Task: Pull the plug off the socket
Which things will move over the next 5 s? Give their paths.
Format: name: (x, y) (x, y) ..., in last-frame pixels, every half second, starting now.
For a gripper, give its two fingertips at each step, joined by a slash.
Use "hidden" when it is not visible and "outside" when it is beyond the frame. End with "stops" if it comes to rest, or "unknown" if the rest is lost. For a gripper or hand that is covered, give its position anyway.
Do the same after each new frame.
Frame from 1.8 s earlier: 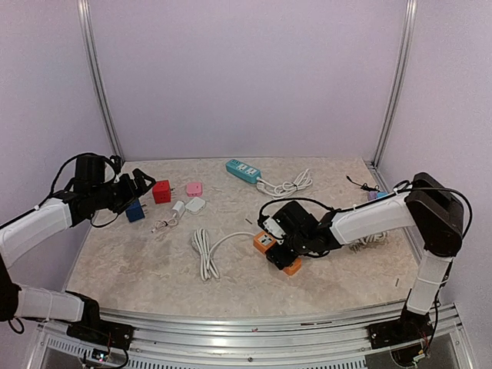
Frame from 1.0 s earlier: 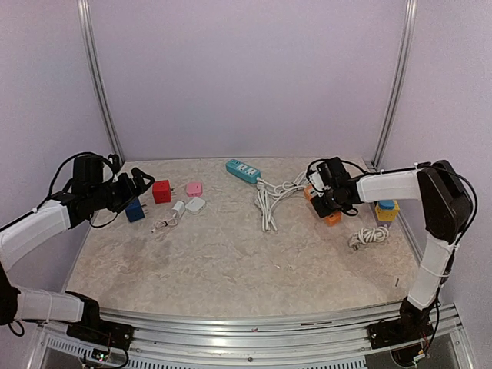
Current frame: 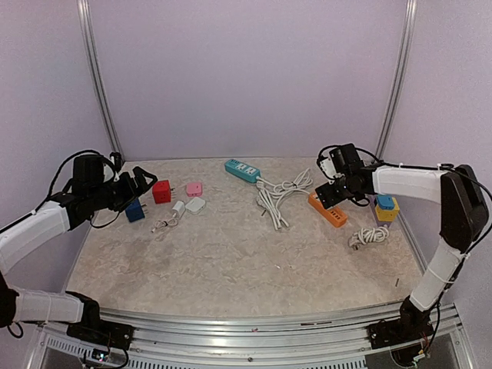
purple power strip: (379, 211) hidden hidden hidden hidden hidden hidden hidden (364, 221) stops
yellow cube socket: (387, 211) hidden hidden hidden (387, 211) (384, 211) (369, 216) (365, 219) stops
light blue square plug: (385, 201) (385, 201) (384, 200) (387, 201) (385, 201) (381, 201) (366, 206) (363, 208) hidden (364, 211) (365, 210)
robot's left gripper: (137, 194)/(156, 178) (150, 197)/(170, 184) (152, 195)/(172, 182) (153, 194)/(173, 181) (152, 195)/(173, 182) (153, 195)/(173, 183) (165, 202)/(187, 193) (199, 200)/(220, 197) (273, 217)/(292, 231) (312, 228)/(328, 246) (320, 240)/(334, 255)
robot's right gripper: (319, 198)/(340, 187) (335, 229)/(360, 222) (349, 233)/(378, 238) (358, 232)/(386, 242) (357, 232)/(378, 242) (352, 236)/(366, 244) (317, 248)/(336, 258) (309, 253)/(336, 259) (327, 191)/(357, 198) (331, 184)/(363, 186) (335, 180)/(367, 183)

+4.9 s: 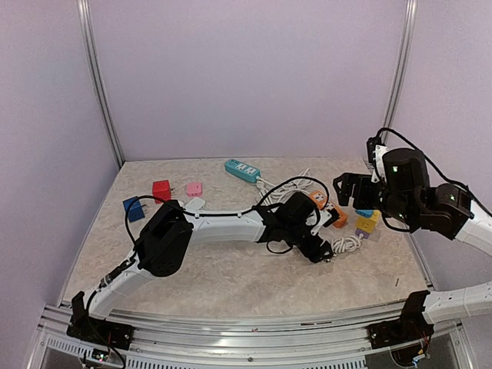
purple power strip: (364, 221) (365, 221) (351, 227) (317, 235) (295, 235) (287, 235) (289, 236) (289, 240) (280, 258) (278, 263) (278, 263)
yellow cube socket: (367, 221) (368, 220) (345, 225) (304, 230) (281, 230) (274, 232) (278, 235) (280, 240) (270, 260) (268, 265) (268, 265)
light blue square plug: (365, 211) (367, 209) (342, 212) (303, 214) (279, 214) (270, 216) (273, 219) (274, 225) (263, 246) (261, 251) (261, 252)
black adapter with thin cable: hidden hidden (354, 214) (319, 223) (295, 222) (287, 222) (289, 222) (290, 225) (280, 243) (278, 248) (278, 248)
robot's left gripper: (318, 242)/(332, 257) (327, 245)/(335, 253) (294, 252)/(300, 257) (243, 255)/(249, 259) (214, 258)/(222, 262) (220, 249)/(237, 261) (234, 246)/(248, 260) (237, 265)/(245, 274) (225, 291)/(235, 303) (214, 258)/(239, 279) (196, 213)/(219, 213)
robot's right gripper: (335, 181)/(367, 183) (341, 176)/(373, 180) (337, 179)/(368, 181) (334, 179)/(365, 181) (328, 189)/(358, 189) (328, 187)/(357, 188) (330, 189)/(359, 190) (329, 193)/(357, 193) (323, 202)/(348, 201) (314, 226)/(332, 224) (297, 237)/(314, 233)

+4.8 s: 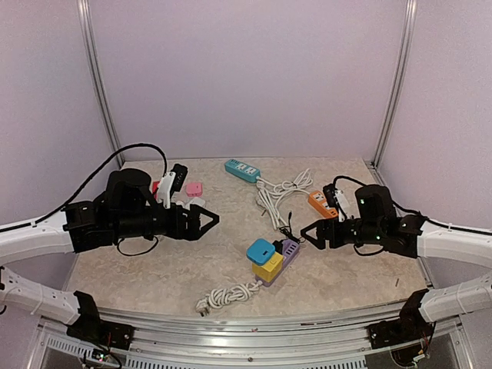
purple power strip: (278, 263) (278, 263) (278, 263) (277, 262) (276, 262) (275, 261) (274, 260) (272, 258) stops
robot's left gripper: (193, 215)/(218, 218) (231, 239)/(253, 241) (249, 249)/(267, 249) (263, 247)/(278, 249) (270, 243)/(281, 247) (267, 247)/(278, 251) (262, 247)/(275, 252) (258, 244)/(269, 248) (251, 245)/(266, 252) (252, 248)/(261, 253) (251, 246)/(256, 249)
robot's right gripper: (302, 232)/(319, 228) (289, 244)/(305, 240) (280, 258)/(295, 253) (276, 259)/(291, 254) (273, 258)/(288, 253) (271, 257)/(286, 253) (271, 256)/(285, 252) (271, 256)/(286, 252) (271, 256)/(286, 252) (270, 255)/(285, 251) (266, 253)/(280, 250)

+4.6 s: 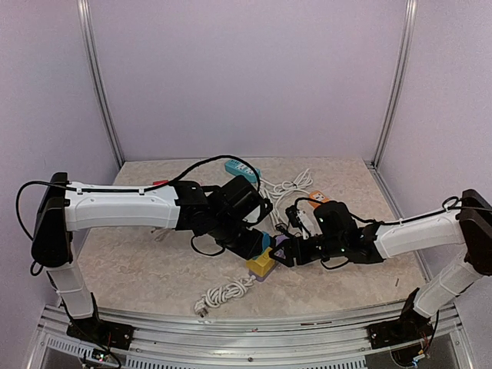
purple power strip: (272, 258) (269, 257) (265, 256) (262, 255) (260, 253) (257, 251) stops
yellow cube socket: (261, 262) (258, 261) (255, 260) (253, 258) (250, 256) (247, 253) stops
light blue square plug: (258, 245) (256, 244) (253, 243) (250, 241) (247, 238) (253, 223) (247, 217) (232, 216) (238, 237) (245, 244) (248, 247)
robot's left gripper: (253, 248)/(261, 252) (250, 246)/(255, 248) (247, 246)/(252, 248) (248, 246)/(252, 246) (244, 243)/(248, 244) (247, 233)/(251, 233) (245, 222)/(248, 221) (228, 217)/(231, 218) (233, 240)/(234, 243) (245, 249)/(246, 252) (245, 250)/(246, 254)
robot's right gripper: (270, 255)/(285, 251) (265, 253)/(280, 250) (264, 253)/(279, 250) (262, 252)/(277, 249) (253, 251)/(268, 247) (250, 250)/(264, 247) (251, 248)/(266, 244) (258, 233)/(273, 224) (261, 232)/(266, 222) (254, 244)/(254, 234) (253, 245)/(253, 242)

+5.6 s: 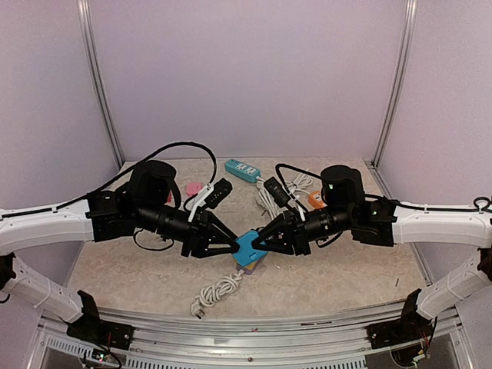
light blue square plug: (249, 248) (248, 249) (241, 227) (241, 212) (247, 213) (252, 214) (258, 217) (259, 218) (236, 219) (219, 221) (206, 225)
robot's left gripper: (237, 240)/(238, 248) (238, 245)/(238, 249) (230, 224)/(232, 227) (230, 211)/(232, 213) (234, 213)/(237, 214) (241, 215)/(243, 217) (246, 217)/(248, 218) (249, 218)/(250, 219) (240, 221)/(242, 222) (176, 207)/(179, 205) (166, 223)/(169, 221)
robot's right gripper: (253, 245)/(253, 242) (253, 246)/(253, 242) (256, 237)/(262, 226) (253, 228)/(260, 225) (249, 224)/(254, 223) (250, 223)/(253, 222) (251, 224)/(254, 223) (259, 219)/(262, 217) (263, 209)/(268, 206) (267, 210)/(279, 203) (276, 211)/(298, 202)

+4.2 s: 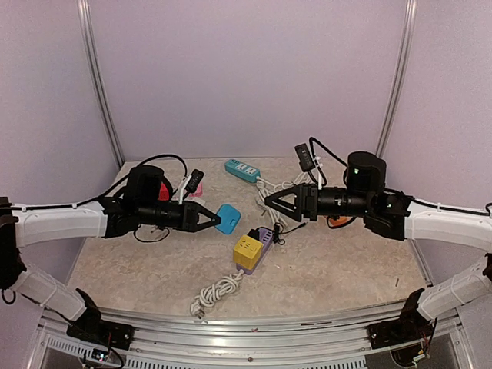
light blue square plug: (227, 219) (214, 223) (202, 226) (195, 229) stops
robot's left gripper: (217, 219)/(219, 219) (159, 214)/(162, 211) (178, 225)/(181, 223) (189, 228)/(193, 225) (187, 218)/(201, 214) (224, 204)/(237, 205) (241, 222)/(256, 227) (246, 232)/(259, 238) (250, 234)/(257, 237) stops
robot's right gripper: (266, 200)/(272, 197) (269, 215)/(286, 206) (280, 210)/(302, 202) (280, 214)/(301, 206) (284, 228)/(302, 220) (284, 240)/(300, 229) (284, 250)/(300, 238) (279, 259)/(295, 244) (272, 270)/(288, 250) (258, 269)/(276, 245) (249, 266)/(265, 243)

